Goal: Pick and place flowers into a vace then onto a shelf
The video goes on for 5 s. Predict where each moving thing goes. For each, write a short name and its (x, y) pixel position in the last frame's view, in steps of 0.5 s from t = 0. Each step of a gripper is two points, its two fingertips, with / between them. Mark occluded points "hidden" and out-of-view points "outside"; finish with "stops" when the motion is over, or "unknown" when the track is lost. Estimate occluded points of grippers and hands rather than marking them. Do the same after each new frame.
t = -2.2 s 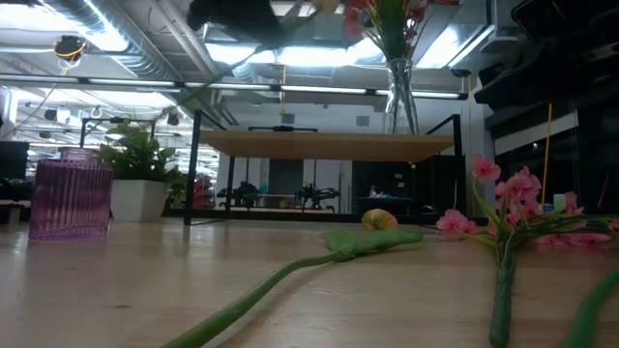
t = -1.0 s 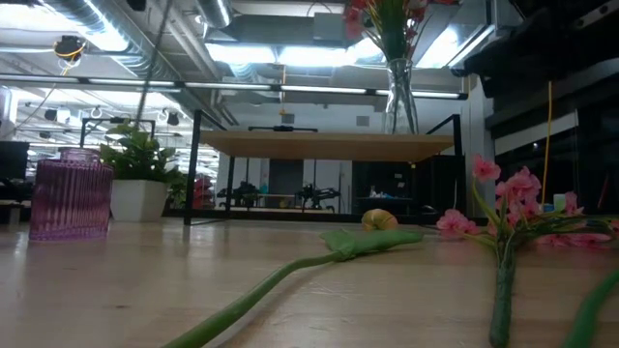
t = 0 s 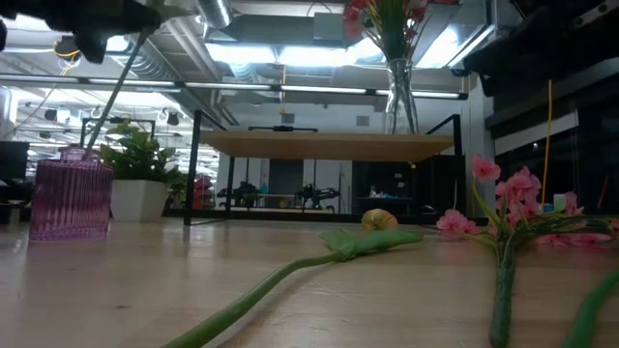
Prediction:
purple ribbed glass vase: (71, 195) (72, 195) (116, 196) (170, 199) (213, 200) (238, 201) stops
pale yellow flower with leafy stem: (127, 72) (130, 75) (157, 72) (202, 72) (245, 73) (250, 77) (232, 76) (211, 75) (199, 70) (192, 68) (198, 68)
robot's left gripper: (161, 20)/(160, 19) (157, 38)/(157, 37) (181, 25)/(181, 25) (213, 19)/(213, 18) (266, 33)/(266, 33) (267, 45)/(267, 45) (268, 62)/(267, 59) (266, 83)/(266, 75) (246, 86)/(243, 78) (199, 85)/(192, 76) (183, 86)/(178, 79)
robot's right gripper: (467, 65)/(467, 65) (463, 56)/(463, 56) (456, 61)/(456, 62) (454, 53)/(454, 53) (453, 46)/(453, 46) (455, 54)/(454, 55) (455, 55)/(454, 55) (455, 56)/(455, 57) (458, 66)/(457, 66) stops

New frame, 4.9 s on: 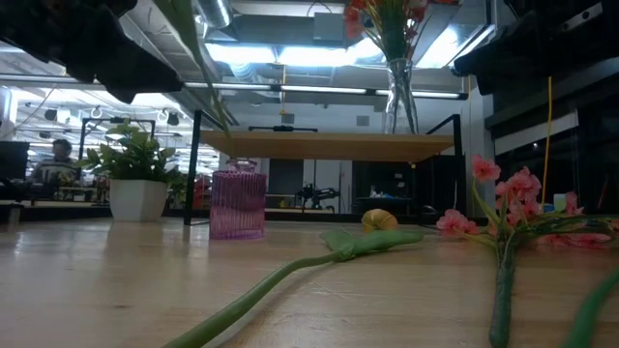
red tulip with green stem: (592, 307) (592, 307) (592, 307) (592, 307) (592, 307) (593, 308) (598, 311) (603, 314) (516, 234) (559, 27) (518, 57)
pink blossom bunch: (517, 235) (517, 235) (517, 235) (517, 235) (517, 235) (517, 235) (517, 235) (517, 235) (500, 233) (488, 230) (488, 230)
robot's left gripper: (183, 85)/(177, 76) (178, 102)/(177, 99) (177, 101)/(177, 101) (178, 101)/(178, 101) (180, 101)/(180, 101) (180, 101)/(180, 101) (177, 103)/(177, 102) (176, 103)/(176, 103) (176, 103)/(176, 103) (176, 101)/(176, 101) (178, 74)/(178, 74)
robot's right gripper: (458, 66)/(457, 67) (458, 66)/(457, 67) (465, 84)/(465, 85) (476, 101)/(476, 101) (519, 101)/(519, 102) (558, 127)/(540, 130) outside/(599, 211) outside outside (617, 126)/(616, 126) (501, 71)/(501, 71)

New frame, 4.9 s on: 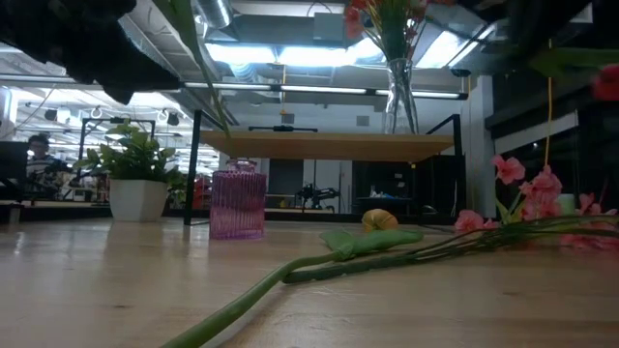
red tulip with green stem: (532, 56) (462, 60) (426, 81) (399, 85) (380, 77) (359, 70) (350, 67) (346, 66) (342, 66) (344, 67) (340, 58)
robot's left gripper: (180, 84)/(180, 84) (179, 64)/(179, 64) (228, 41)/(228, 41) (270, 25)/(270, 25) (308, 31)/(307, 25) (313, 44)/(314, 34) (309, 61)/(310, 54) (306, 72)/(308, 67) (307, 70)/(307, 70) stops
robot's right gripper: (521, 68)/(521, 68) (460, 75)/(460, 75) (437, 92)/(437, 92) (400, 98)/(400, 98) (378, 88)/(378, 88) (349, 78)/(349, 78) (346, 77)/(346, 77) (347, 75)/(347, 75) (339, 72)/(339, 72) (338, 60)/(334, 60) outside

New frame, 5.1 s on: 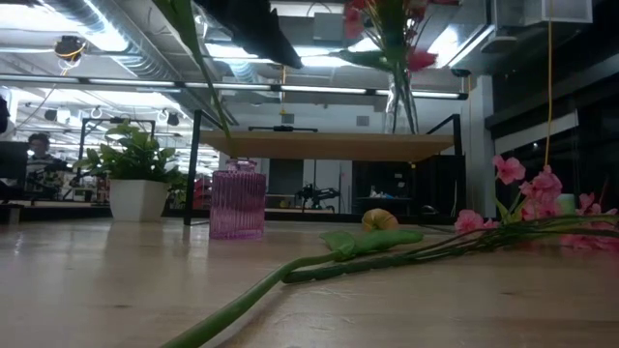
red tulip with green stem: (339, 56) (329, 22) (244, 26) (239, 13) (259, 21) (278, 29) (291, 36) (294, 40) (299, 58) (297, 62) (295, 63)
robot's left gripper: (302, 66)/(302, 66) (308, 39)/(308, 39) outside outside outside outside outside (333, 10)/(333, 10) (333, 33)/(334, 25) (341, 37)/(342, 25) (326, 23)/(326, 11)
robot's right gripper: outside outside (404, 23)/(404, 23) outside outside outside outside outside outside outside outside

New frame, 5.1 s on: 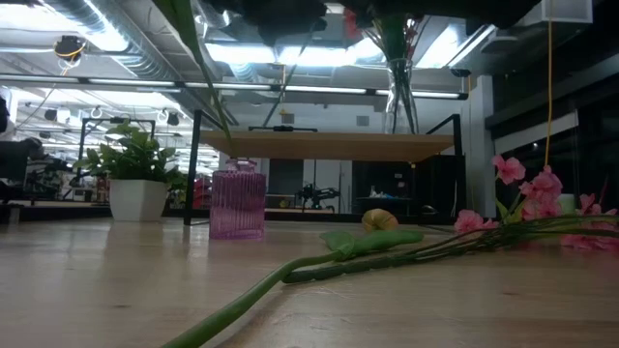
red tulip with green stem: (295, 63) (296, 62) (298, 62) (278, 52) (250, 50) (242, 58) (252, 72) (259, 77) (270, 72) (270, 72) (288, 81)
robot's left gripper: (326, 25)/(326, 13) (324, 31)/(324, 24) (324, 26)/(324, 26) outside outside outside (263, 24)/(263, 24) (270, 52)/(270, 52) (276, 82)/(276, 82) (274, 83)/(274, 83) (272, 97)/(271, 96)
robot's right gripper: outside outside outside outside (345, 3)/(344, 4) (365, 30)/(365, 30) (380, 29)/(380, 29) (381, 32)/(380, 33) (382, 39)/(381, 40) (382, 44)/(382, 44) (382, 45)/(382, 45)

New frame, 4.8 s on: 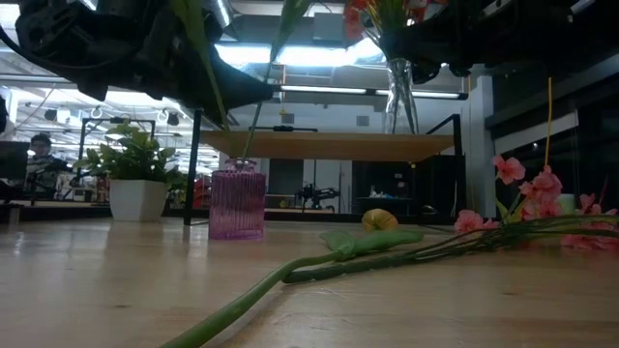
red tulip with green stem: (271, 72) (314, 95) (268, 109) (293, 106) (291, 107) stops
robot's left gripper: (273, 92)/(273, 91) (267, 112)/(266, 110) (269, 108)/(268, 105) (266, 81)/(264, 78) (266, 81)/(264, 79) (266, 80)/(265, 79) (266, 80)/(265, 80) (268, 75)/(267, 74) (268, 80)/(268, 80) stops
robot's right gripper: (382, 45)/(382, 45) (382, 45)/(382, 45) (383, 51)/(383, 51) (379, 39)/(378, 40) (394, 58)/(394, 58) (411, 38)/(410, 39) (411, 35)/(405, 42) (413, 76)/(403, 80) (490, 180)/(473, 181) (504, 242)/(484, 239) (491, 269)/(474, 264)

